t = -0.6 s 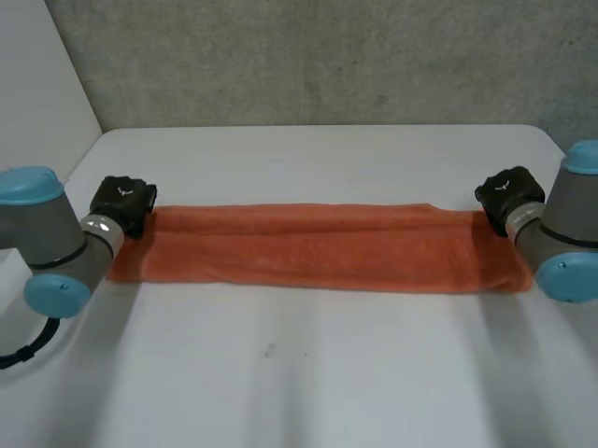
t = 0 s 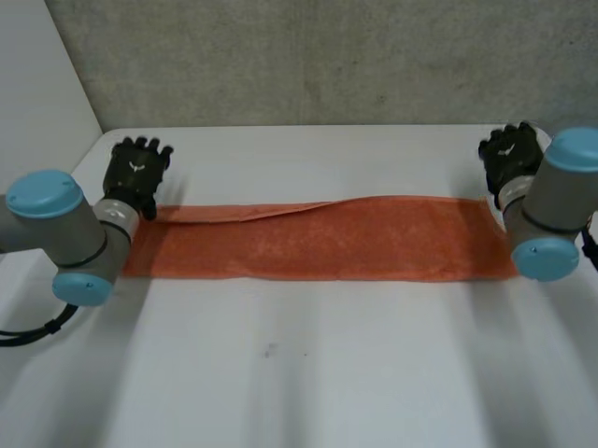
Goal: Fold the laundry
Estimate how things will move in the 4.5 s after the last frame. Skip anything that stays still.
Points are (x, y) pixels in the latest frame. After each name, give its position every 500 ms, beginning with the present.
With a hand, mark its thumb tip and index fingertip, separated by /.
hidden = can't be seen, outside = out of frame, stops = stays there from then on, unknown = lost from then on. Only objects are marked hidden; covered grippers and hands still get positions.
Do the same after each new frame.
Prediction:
orange towel: (324, 241) (322, 240) (319, 239) (347, 242) (379, 247) (346, 258) (346, 256) (315, 256) (300, 256) (301, 256)
left robot hand: (150, 217)/(170, 149) (155, 243)/(173, 171) (160, 269)/(176, 192) (163, 285)/(178, 205) (169, 283)/(185, 202) (198, 273)/(219, 187) (238, 264)/(260, 176) (218, 243)/(238, 152) (216, 233)/(235, 143) (234, 233)/(256, 144)
right robot hand: (499, 205)/(481, 151) (510, 226)/(495, 184) (520, 246)/(509, 217) (532, 234)/(517, 206) (412, 187)/(378, 138) (357, 250)/(323, 185) (428, 266)/(414, 235) (337, 271)/(313, 212) (309, 250)/(283, 173) (349, 213)/(334, 136)

